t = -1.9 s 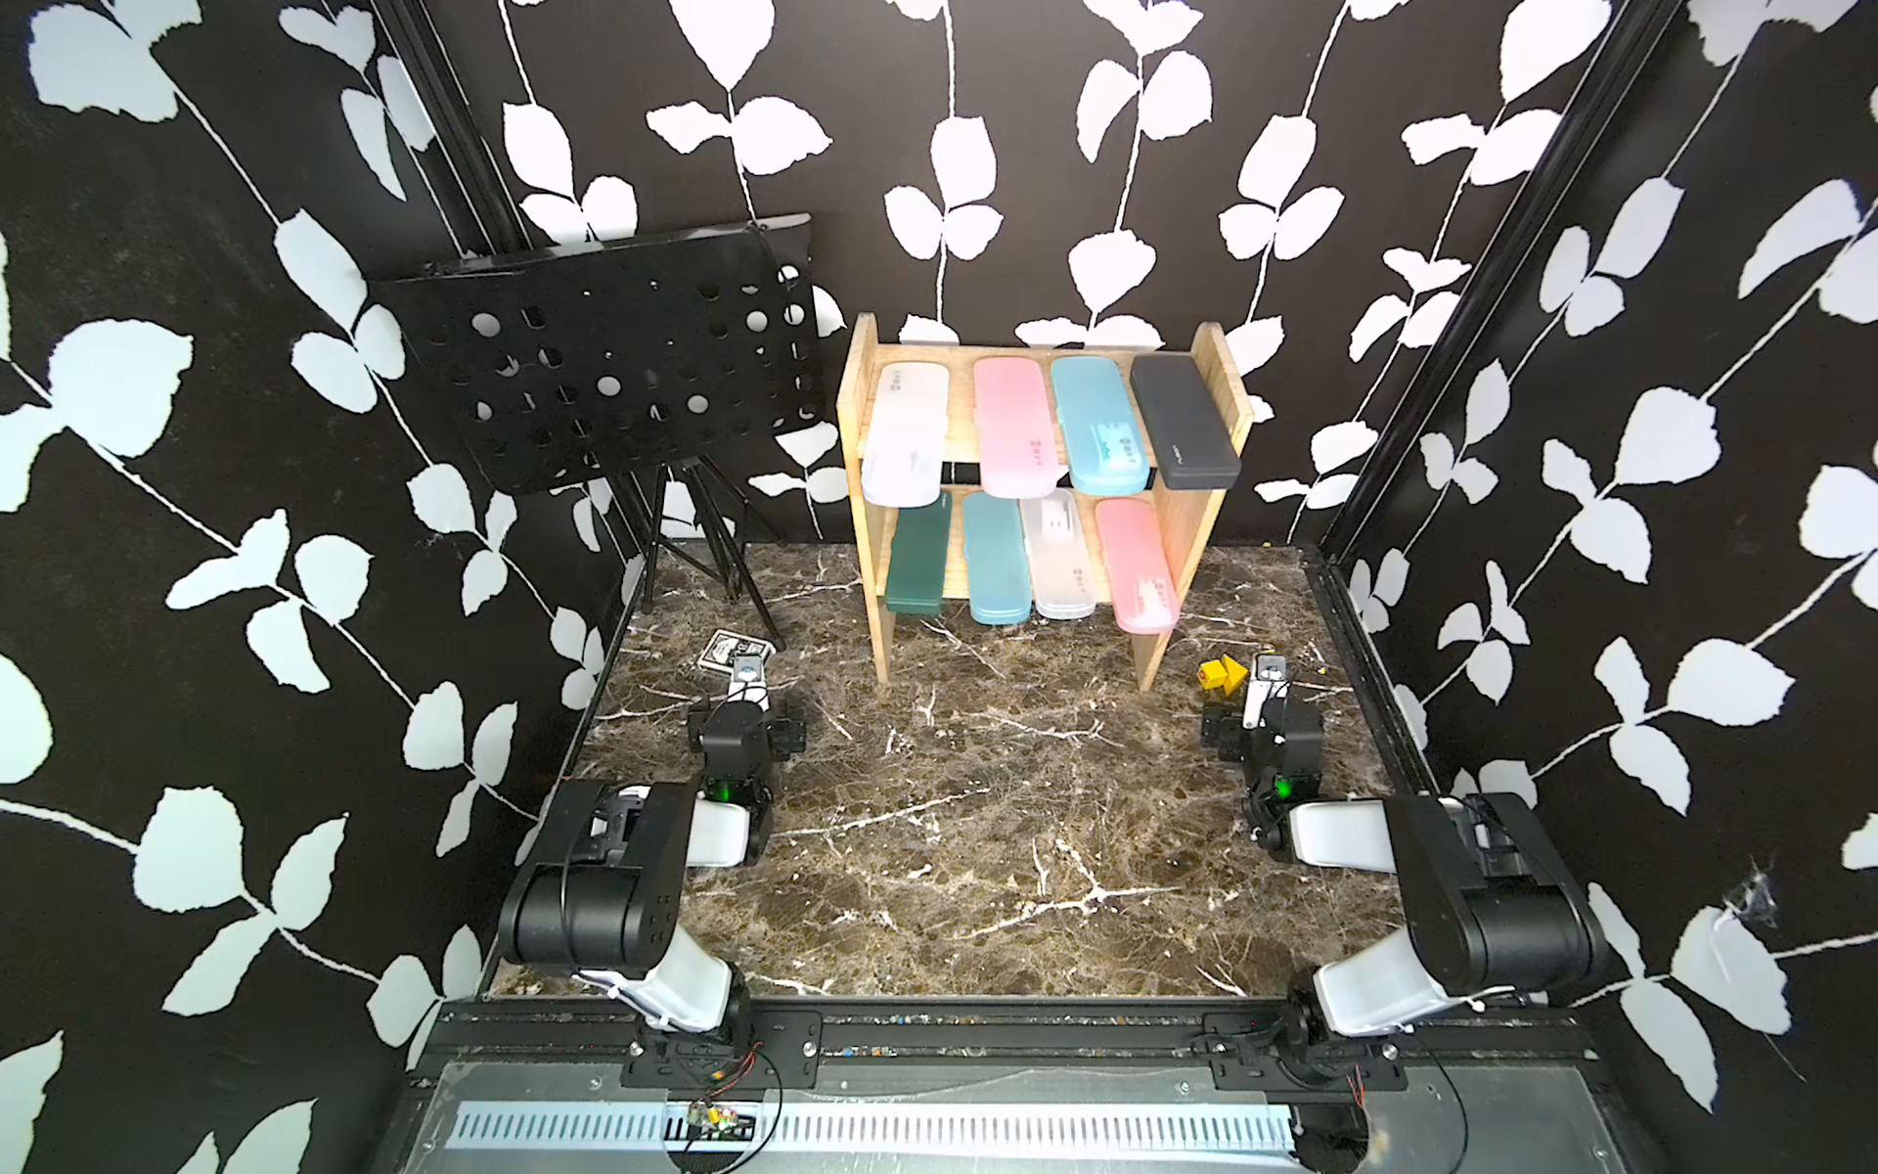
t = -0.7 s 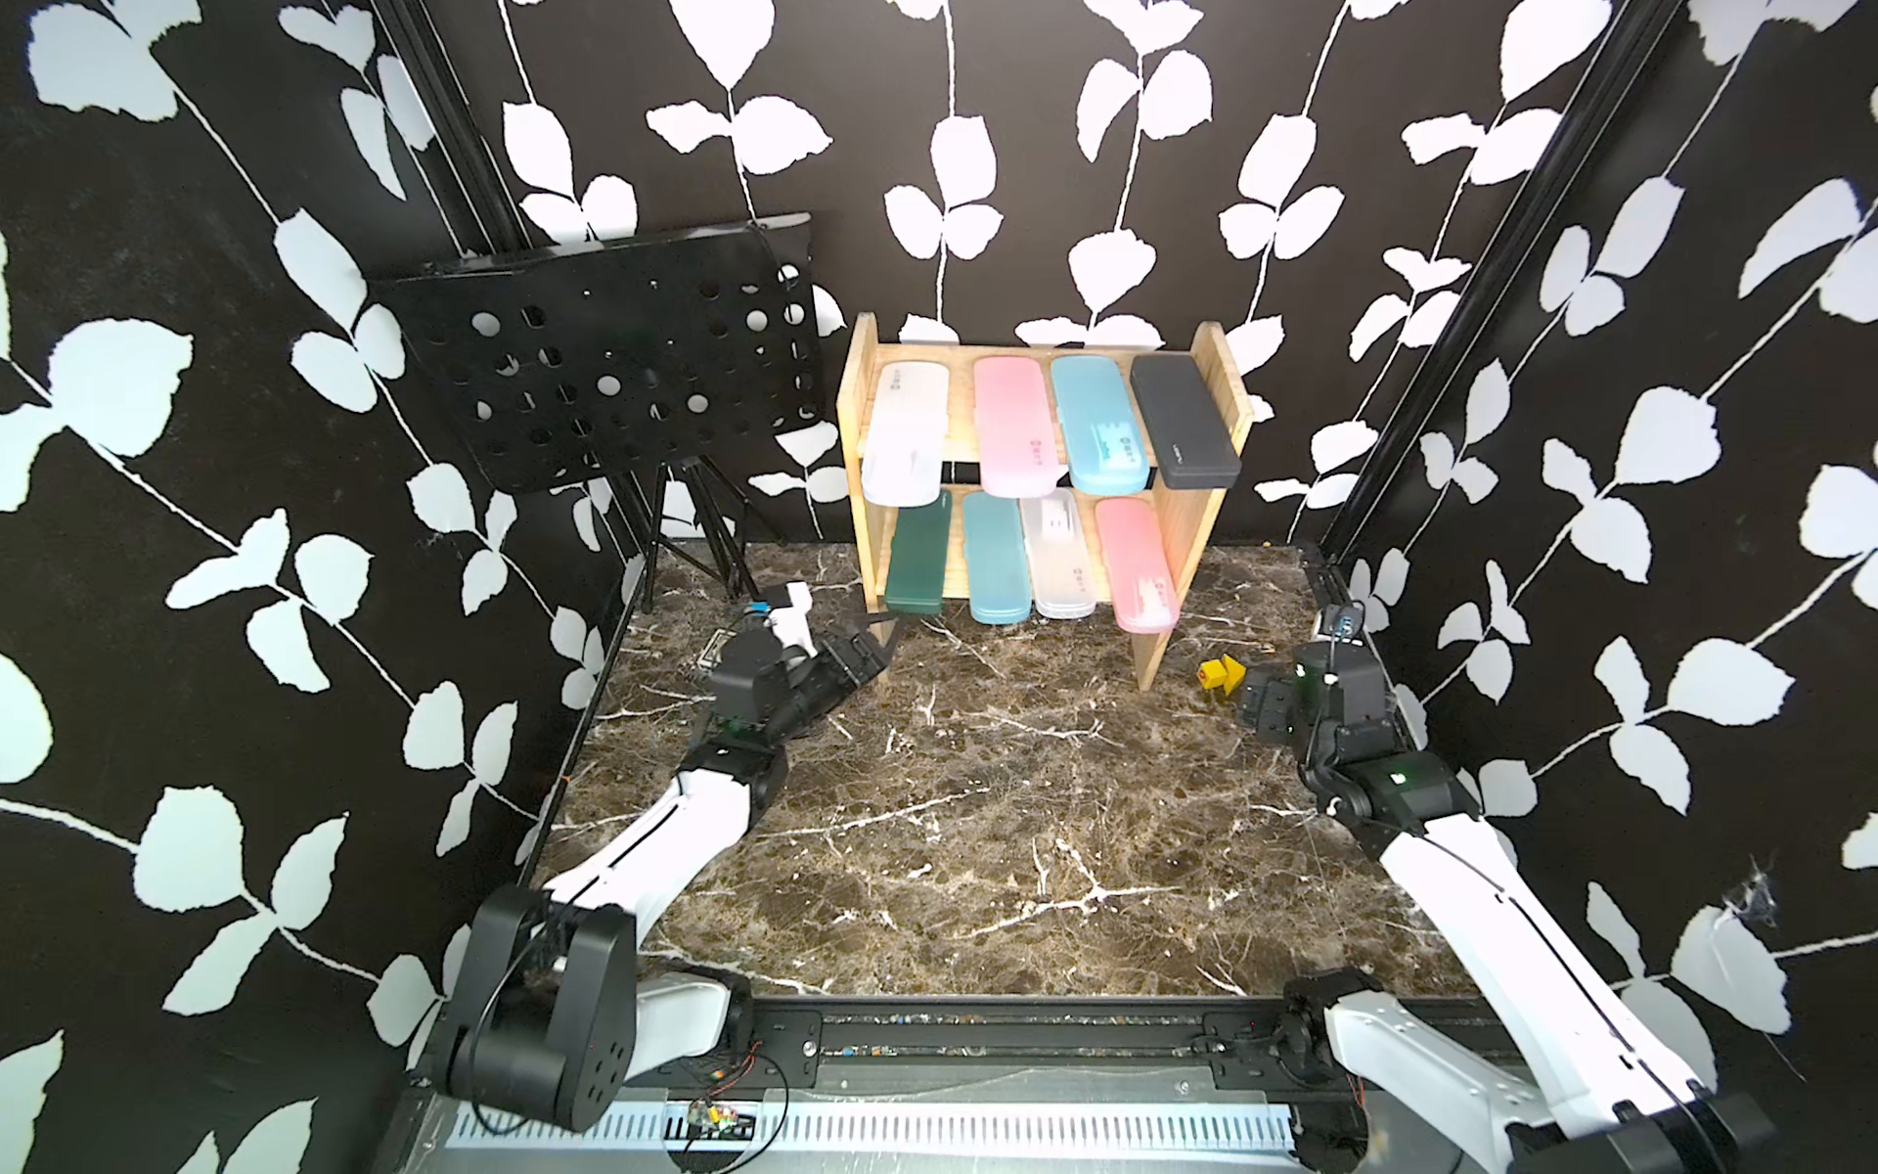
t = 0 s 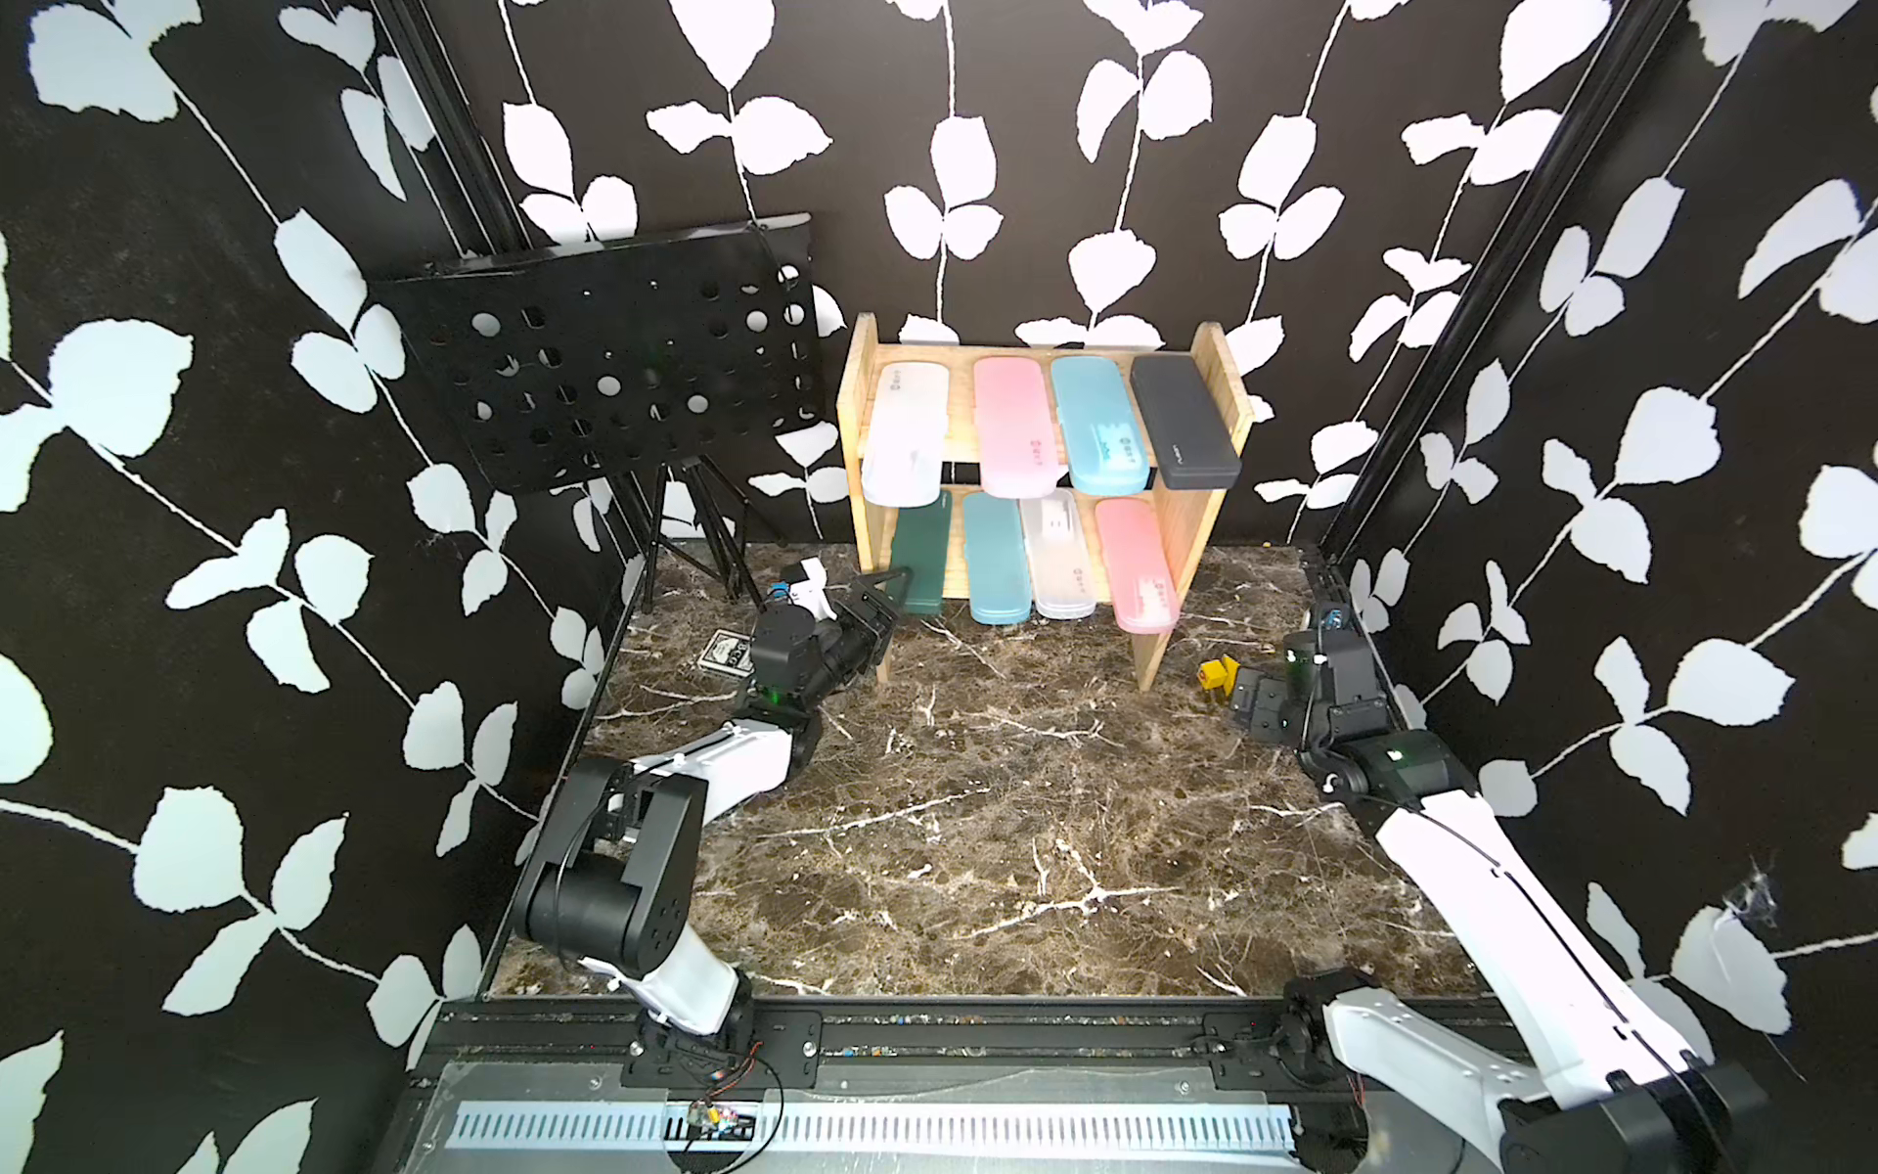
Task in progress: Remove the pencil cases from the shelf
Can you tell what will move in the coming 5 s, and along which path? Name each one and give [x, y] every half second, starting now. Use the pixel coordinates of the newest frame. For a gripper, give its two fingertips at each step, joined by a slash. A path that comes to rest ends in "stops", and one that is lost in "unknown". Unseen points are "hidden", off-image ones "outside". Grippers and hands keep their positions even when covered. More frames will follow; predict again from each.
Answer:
dark green pencil case: [921, 546] [913, 575] [898, 624] [883, 672] [901, 682] [919, 691] [1009, 719] [1192, 783] [1228, 784] stops
robot's left gripper: [900, 607]/[913, 573] [912, 590]/[915, 580] [902, 631]/[908, 624] [857, 729]/[870, 734] [846, 738]/[861, 744] [846, 742]/[860, 748] [820, 728]/[880, 747] stops
robot's right gripper: [1246, 683]/[1334, 700] [1245, 676]/[1332, 693] [1196, 673]/[1283, 683] [997, 687]/[1065, 691] [843, 670]/[911, 674] [833, 670]/[882, 676] [972, 701]/[1027, 695] [1179, 799]/[1238, 796] [1209, 781]/[1262, 777] stops

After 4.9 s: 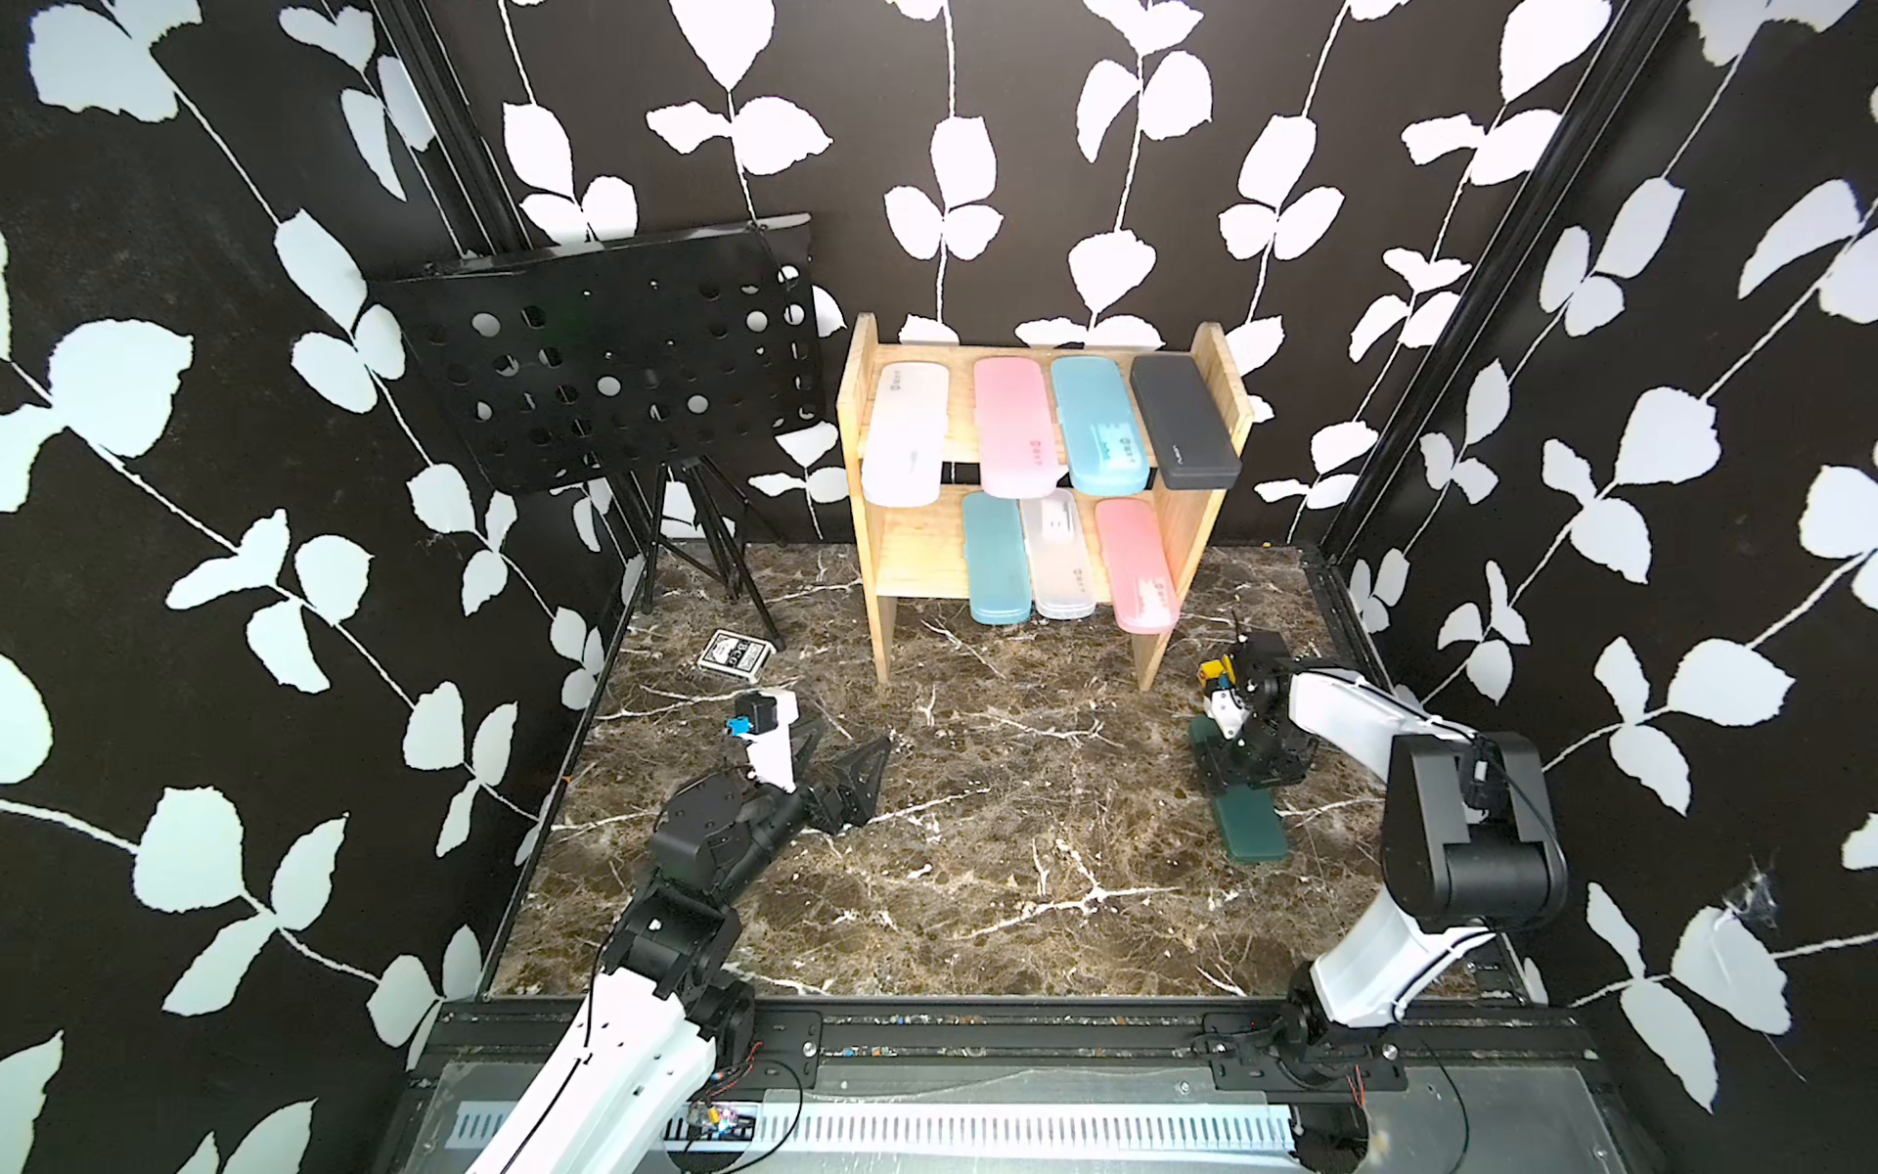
teal blue pencil case: [995, 552] [995, 552] [995, 552] [995, 552] [995, 552] [996, 550] [997, 547] [974, 578] [943, 617] [923, 630] [903, 642]
robot's left gripper: [829, 727]/[889, 742] [842, 719]/[899, 725] [903, 683]/[948, 668] [934, 651]/[972, 626] [967, 629]/[1001, 596] [989, 613]/[1006, 593] [998, 599]/[1002, 593] [978, 625]/[984, 621] [917, 710]/[926, 712] [889, 727]/[898, 731] [880, 733]/[890, 737]
robot's right gripper: [1205, 793]/[1257, 785] [1199, 766]/[1269, 759] [1226, 707]/[1306, 725] [1205, 717]/[1282, 740] [1192, 713]/[1268, 735] [1188, 710]/[1264, 730] [1190, 706]/[1267, 725] [1171, 704]/[1249, 716] [1012, 679]/[1077, 679] [861, 632]/[927, 628] [851, 643]/[917, 637]

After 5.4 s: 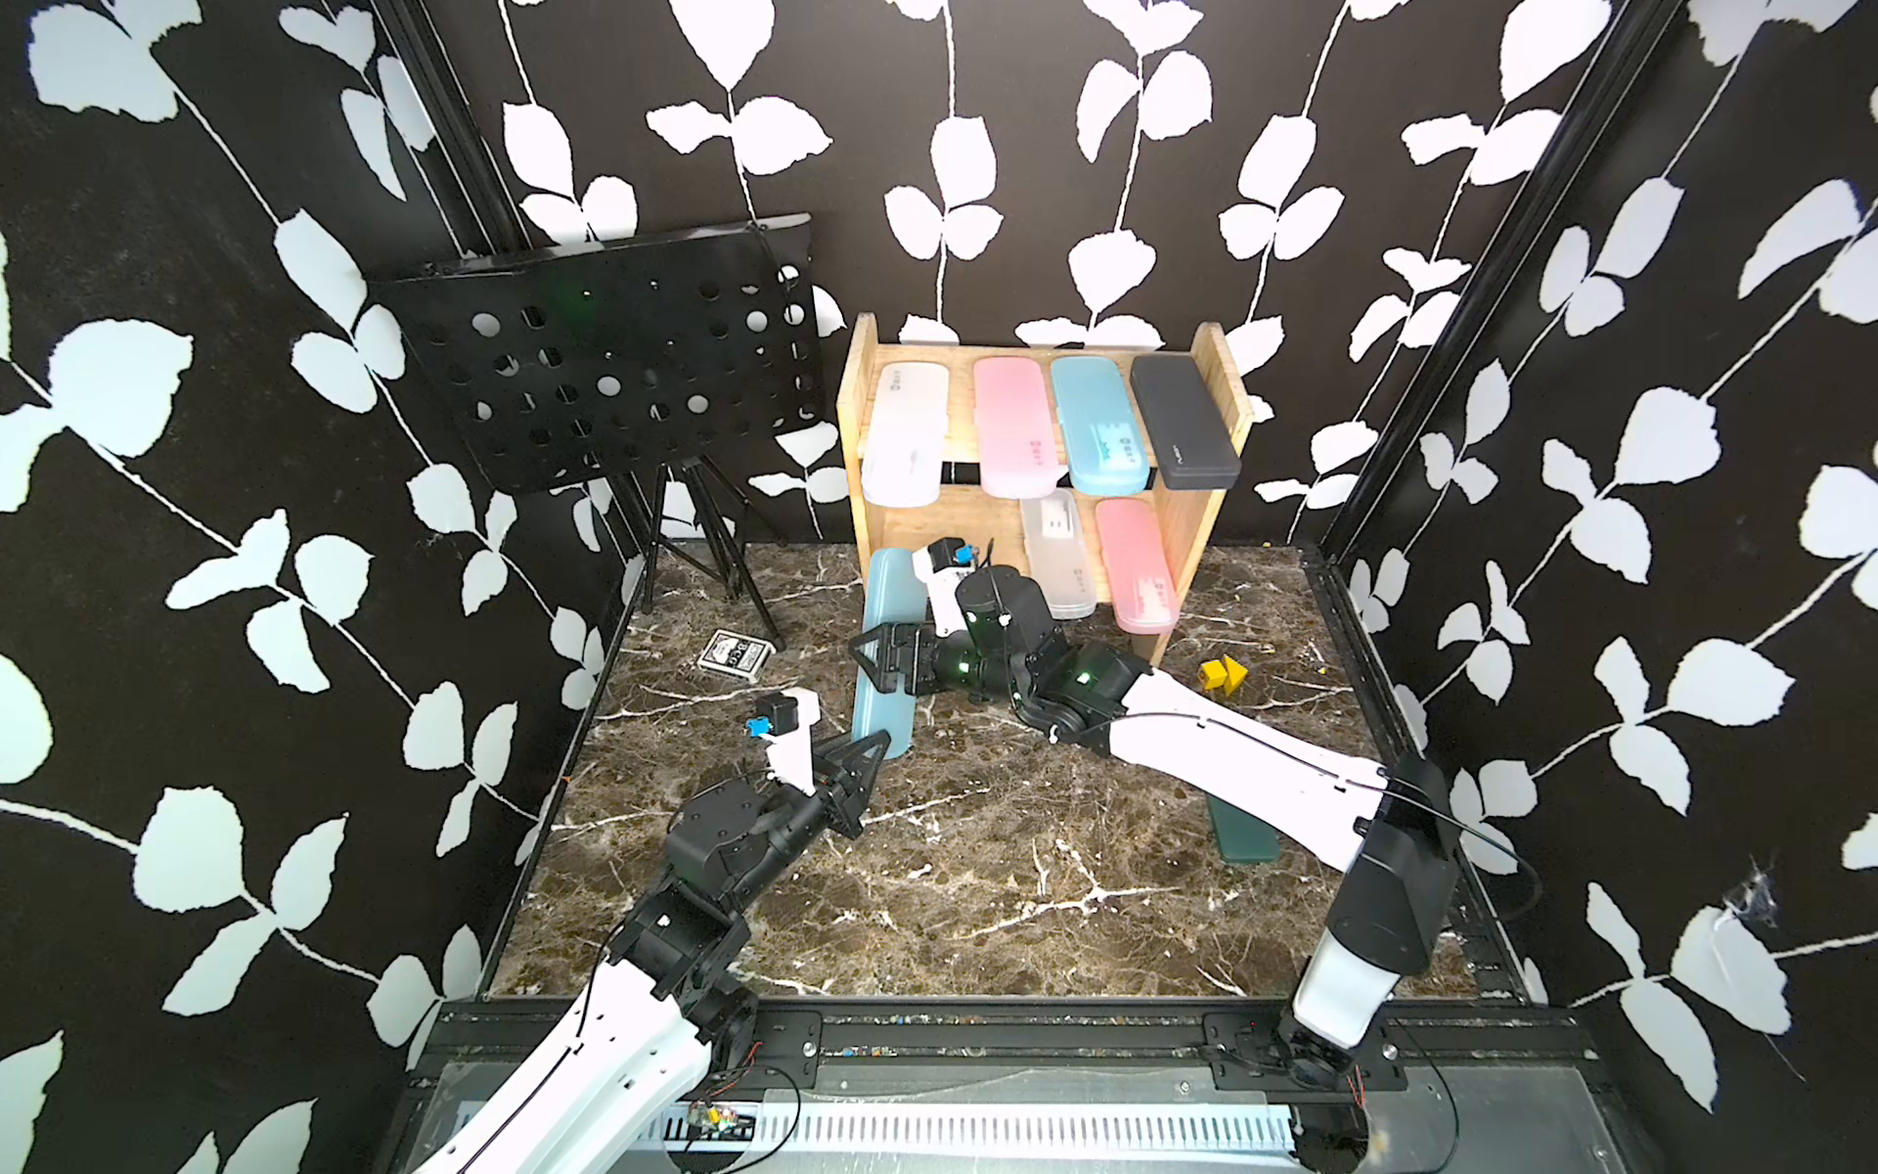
teal blue pencil case: [889, 652] [998, 709] [1108, 766] [1146, 800] [1165, 808] stops
clear pencil case: [1053, 549] [1053, 549] [1053, 549] [1053, 549] [1053, 549] [1053, 549] [1053, 549] [1053, 548] [1053, 546] [1051, 541] [1015, 587]
robot's left gripper: [879, 733]/[888, 736] [848, 725]/[906, 744] [837, 729]/[901, 743] [842, 734]/[906, 746] [842, 737]/[907, 749] [852, 736]/[914, 744] [943, 667]/[987, 651] [1021, 626]/[1050, 594] [1058, 615]/[1076, 593] [1066, 595]/[1070, 590] [1015, 670]/[1022, 668]
robot's right gripper: [848, 648]/[904, 644] [884, 684]/[938, 676] [1071, 757]/[1128, 755] [1116, 798]/[1173, 794] [1131, 806]/[1187, 801] [1130, 798]/[1201, 791] [1167, 730]/[1246, 737] [1161, 719]/[1240, 729] [1160, 715]/[1237, 725] [1160, 716]/[1238, 725] [1143, 699]/[1217, 703]

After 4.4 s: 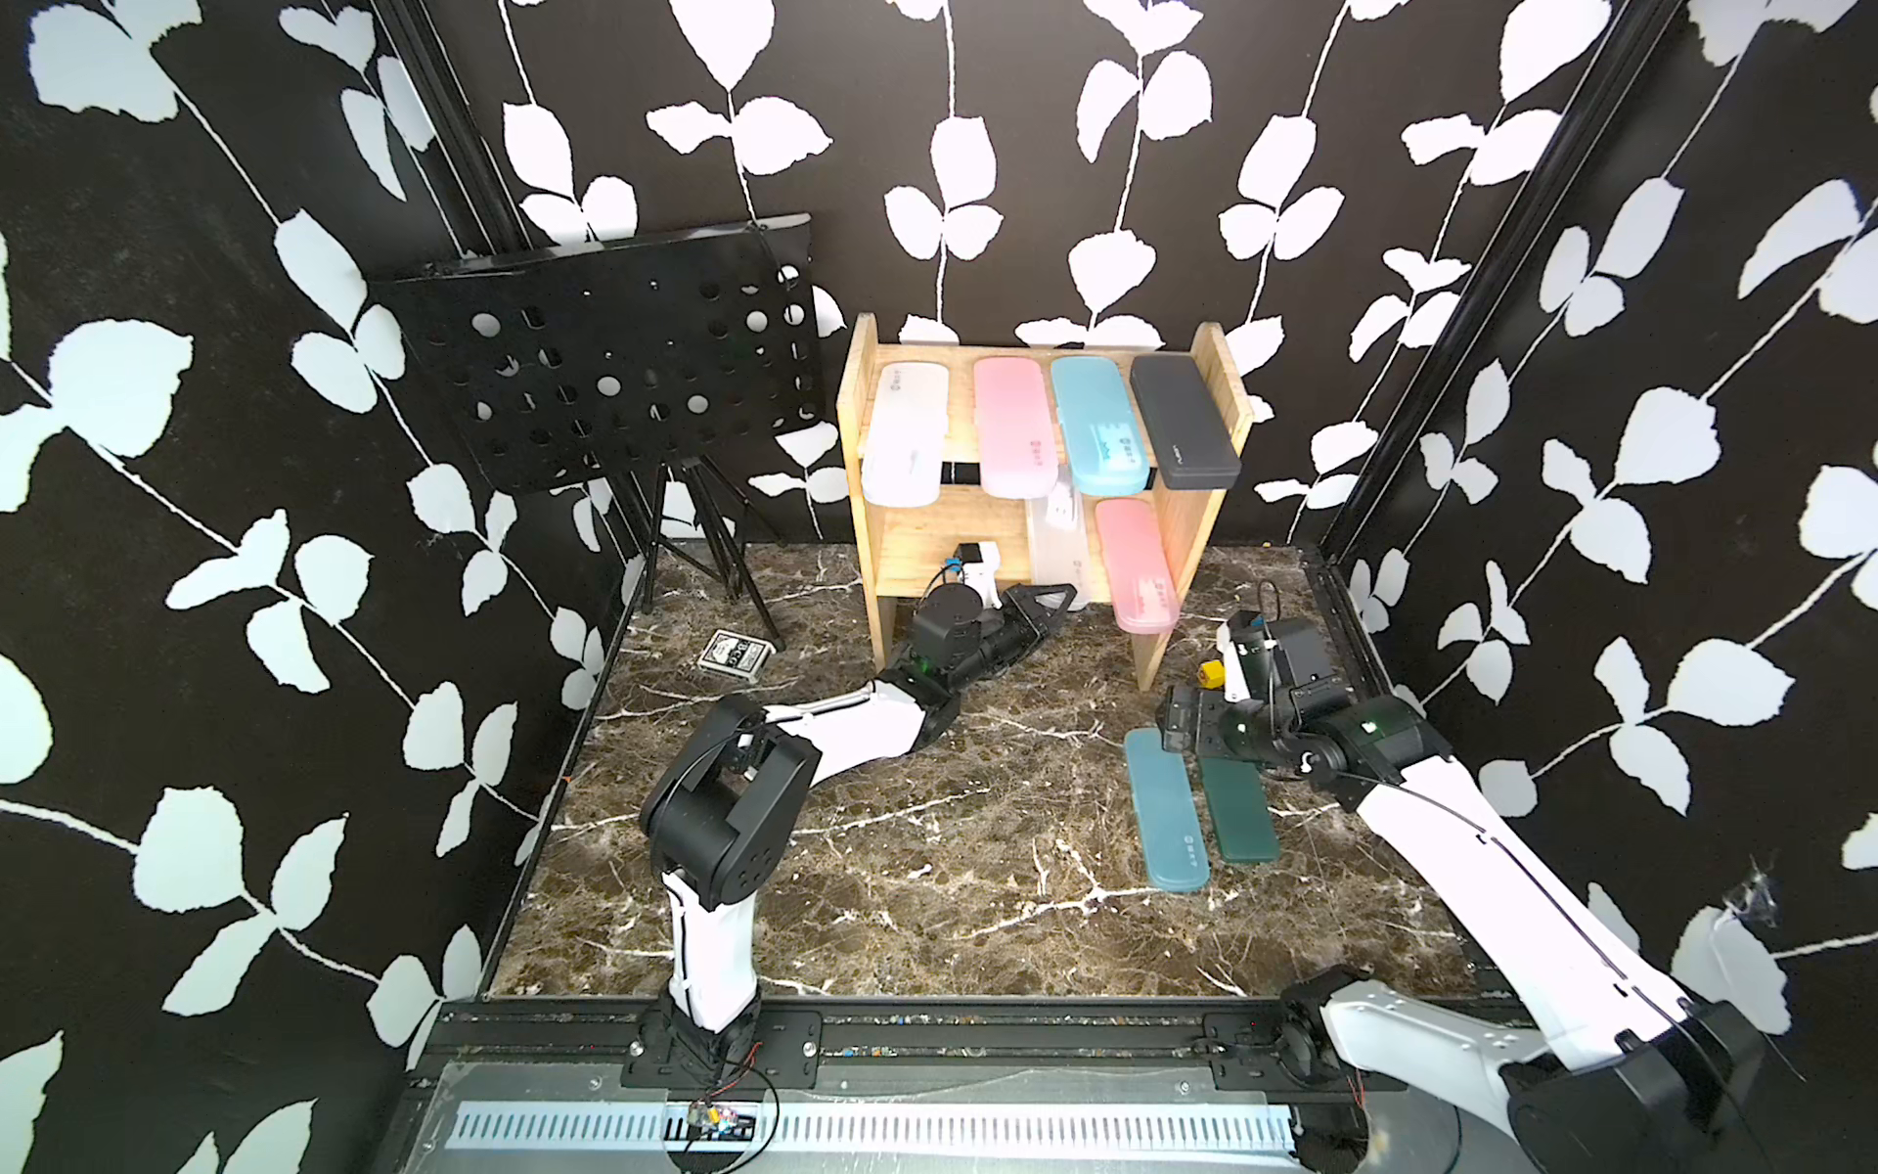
clear pencil case: [1053, 537] [1024, 577] [965, 633] [930, 640] [921, 640] [941, 657] [1037, 726] [1080, 815] [1094, 825] stops
robot's left gripper: [1067, 594]/[1071, 589] [1026, 653]/[1033, 651] [948, 712]/[956, 717] [924, 733]/[933, 738] [918, 735]/[927, 740] [903, 728]/[934, 745] [866, 720]/[929, 747] [864, 724]/[928, 747] [863, 728]/[927, 748] [877, 728]/[939, 743] [991, 655]/[1035, 642]
robot's right gripper: [1160, 716]/[1238, 725] [1160, 702]/[1236, 710] [984, 680]/[1049, 674] [895, 646]/[964, 637] [886, 651]/[955, 643] [890, 644]/[942, 641] [1017, 736]/[1075, 730] [1047, 815]/[1105, 808] [1064, 819]/[1121, 814] [1055, 798]/[1128, 790] [1177, 714]/[1260, 730]

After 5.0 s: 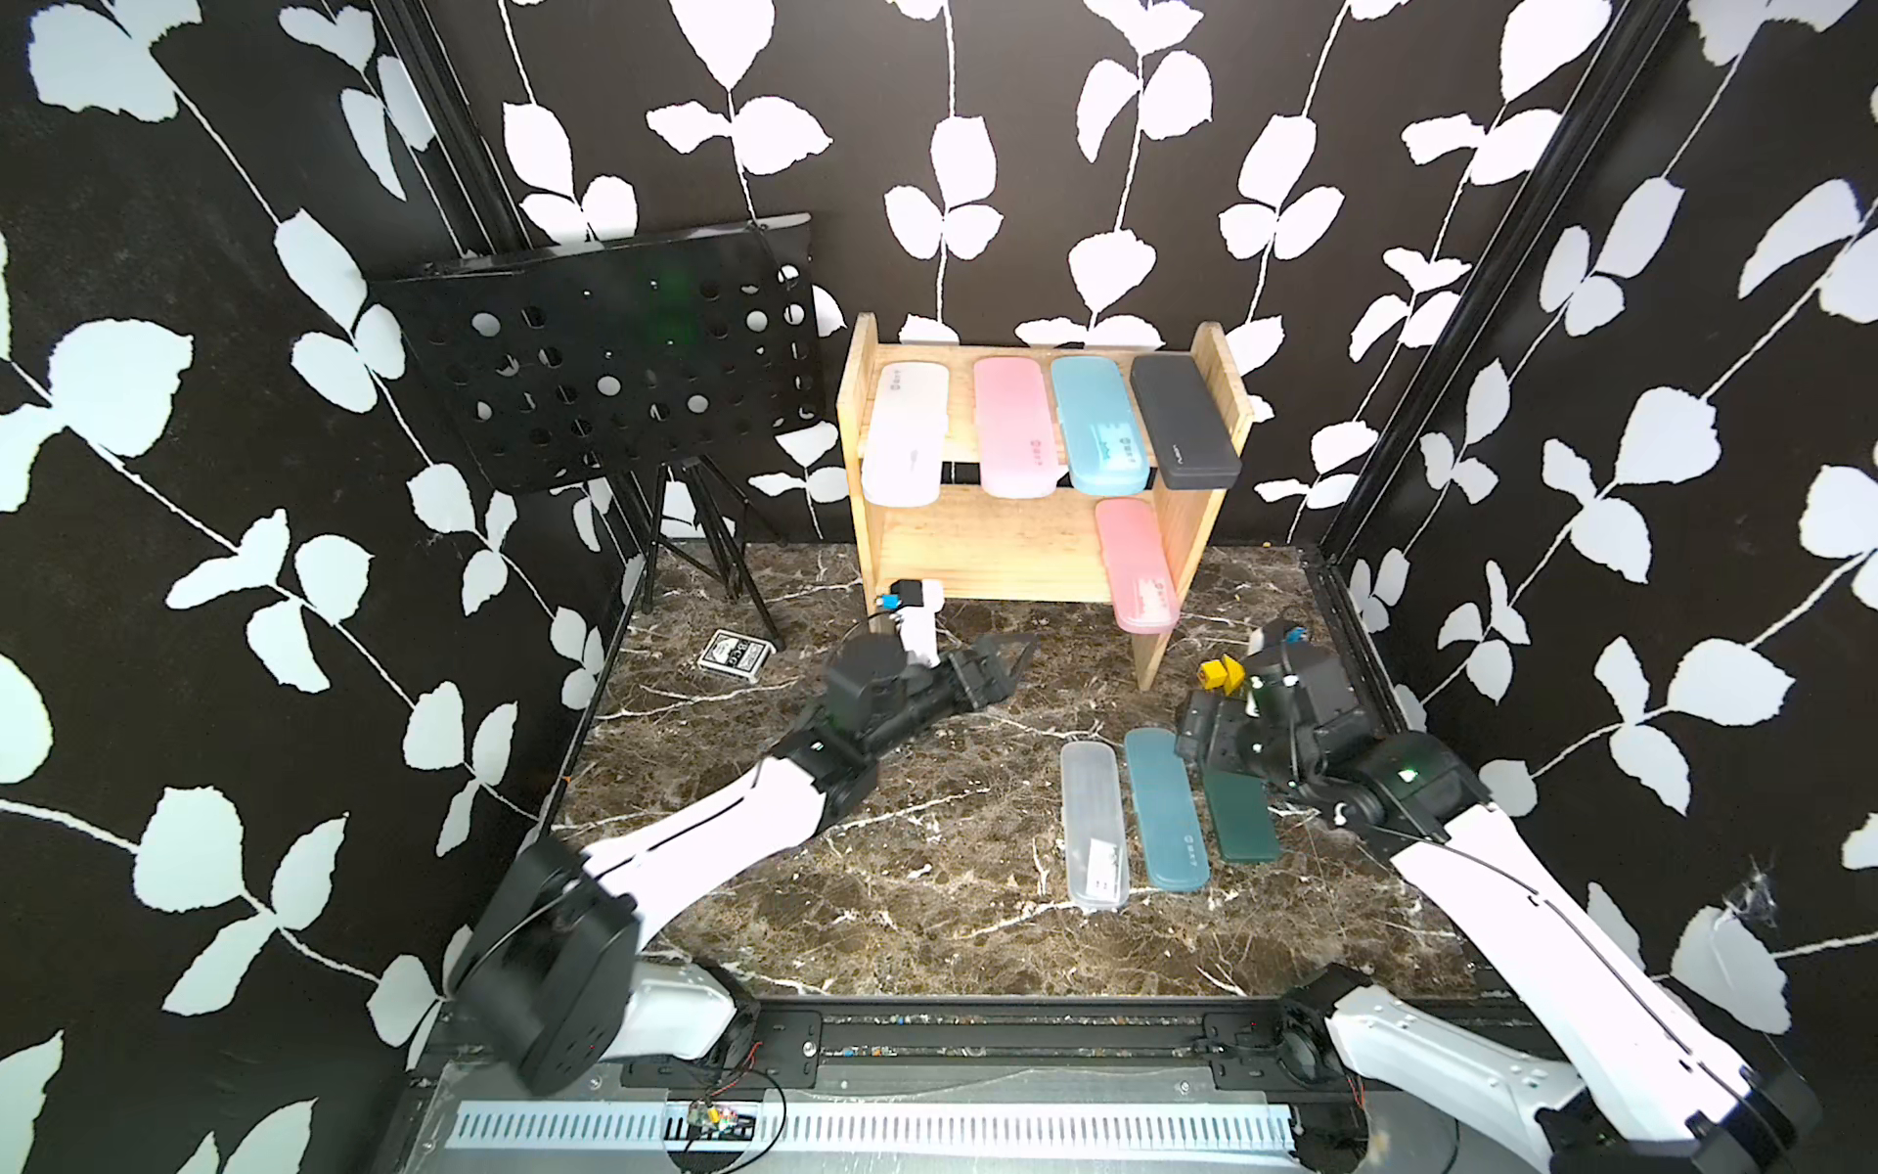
pink pencil case: [1133, 561] [1133, 561] [1133, 558] [1135, 554] [1130, 569] [1048, 631] [998, 652] [982, 653] [978, 660] [1007, 728] [1020, 804]
robot's left gripper: [991, 655]/[1035, 642] [1113, 639]/[1153, 620] [1125, 620]/[1157, 602] [1138, 611]/[1148, 605] [1127, 630]/[1133, 627] [1030, 708]/[1038, 712] [979, 729]/[988, 735] [962, 733]/[971, 739] [952, 736]/[962, 742] [859, 717]/[934, 733] [864, 729]/[938, 744]
robot's right gripper: [1177, 714]/[1260, 730] [1195, 706]/[1275, 729] [1202, 709]/[1284, 729] [1195, 713]/[1276, 732] [1187, 705]/[1265, 721] [1073, 672]/[1137, 675] [962, 648]/[1029, 646] [954, 648]/[1022, 646] [931, 651]/[982, 651] [979, 702]/[1034, 704] [982, 809]/[1038, 809]

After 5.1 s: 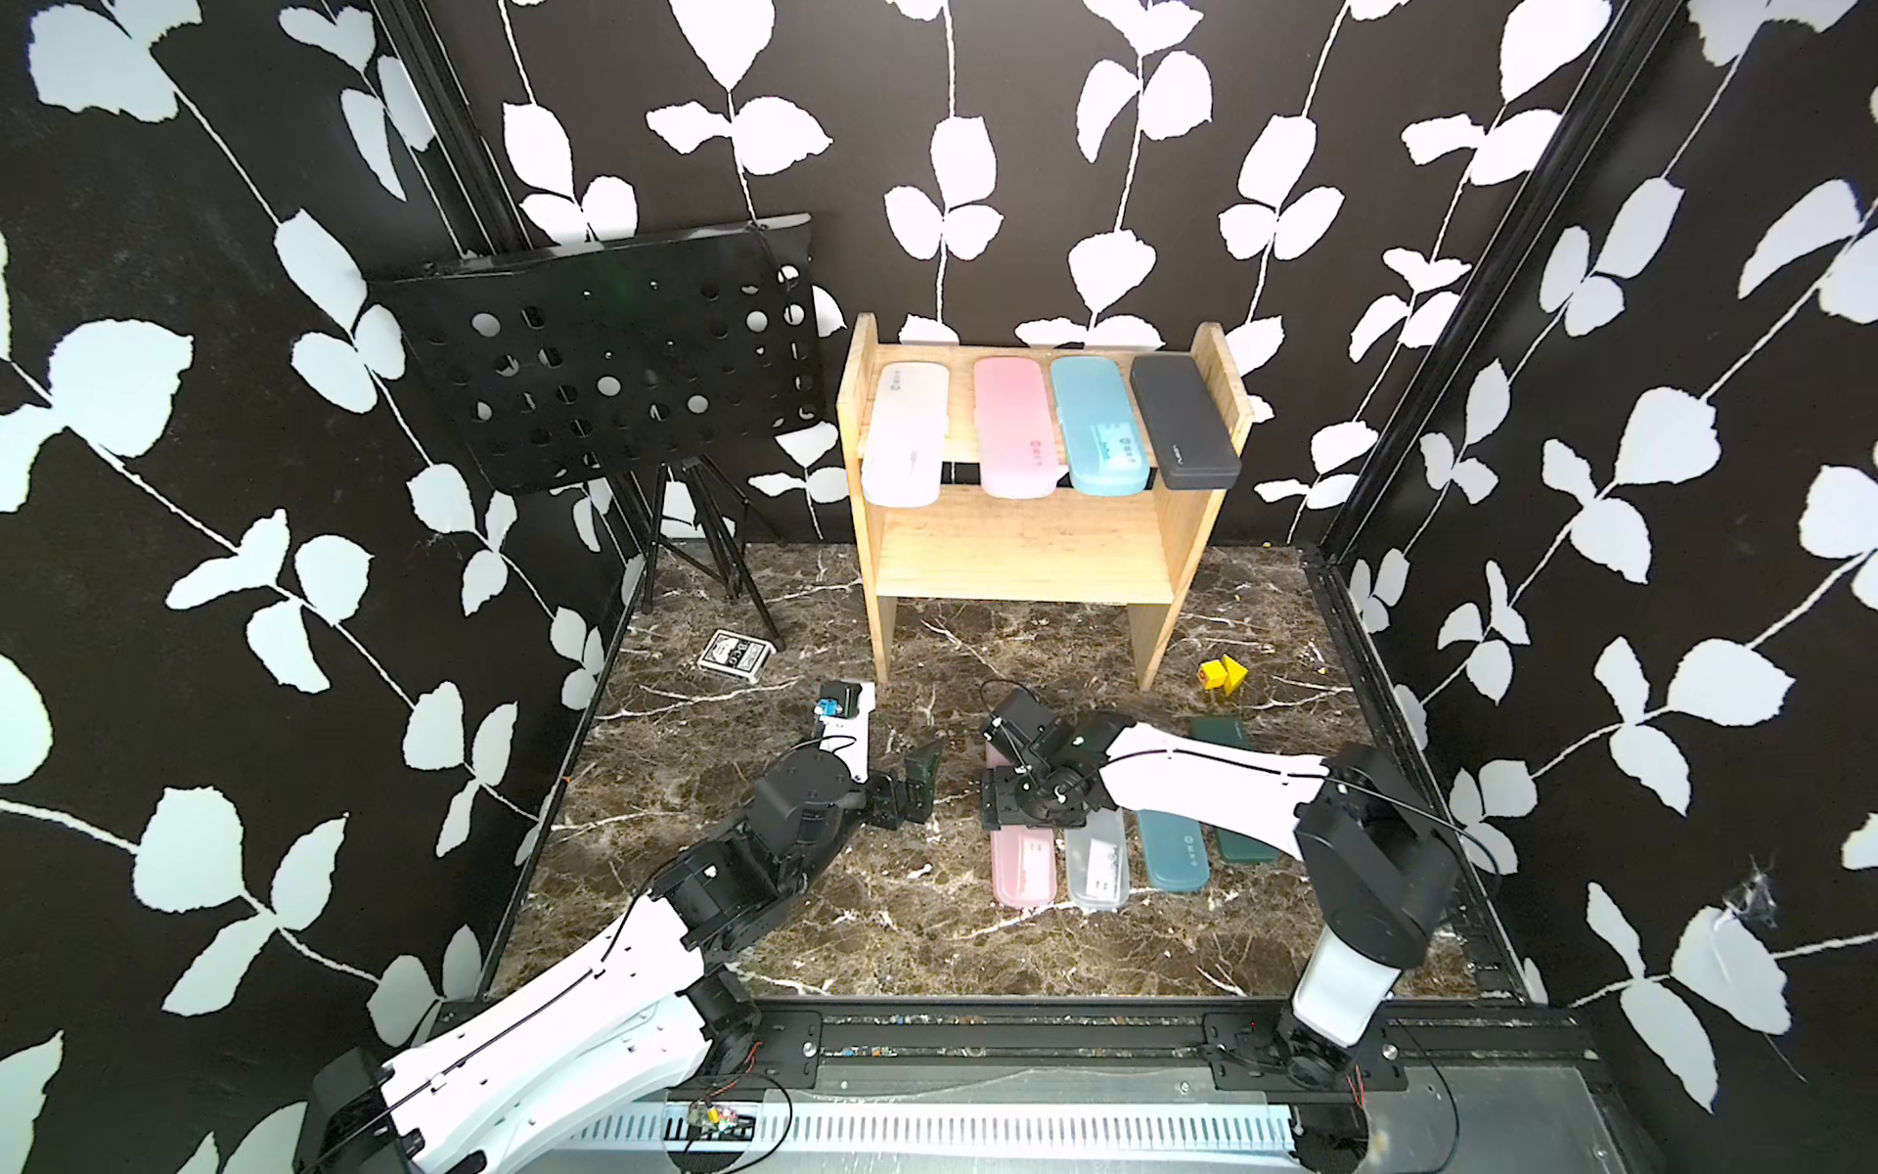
frosted white pencil case: [907, 434] [907, 434] [907, 434] [907, 434] [907, 434] [913, 420] [889, 461] [834, 580] [807, 623] [798, 640] [913, 727]
robot's left gripper: [865, 730]/[939, 744] [863, 735]/[937, 749] [865, 701]/[937, 704] [862, 529]/[902, 494] [868, 498]/[893, 452] [887, 465]/[890, 456] [860, 515]/[867, 513] [799, 684]/[812, 690] [780, 700]/[794, 706] [762, 699]/[798, 713] [702, 705]/[788, 712]
robot's right gripper: [985, 812]/[1042, 812] [988, 817]/[1053, 816] [992, 750]/[1067, 748] [1044, 732]/[1120, 736] [1050, 725]/[1126, 731] [1051, 721]/[1126, 728] [1006, 693]/[1083, 686] [879, 644]/[945, 637] [761, 635]/[827, 631] [765, 638]/[815, 637] [884, 721]/[942, 721]

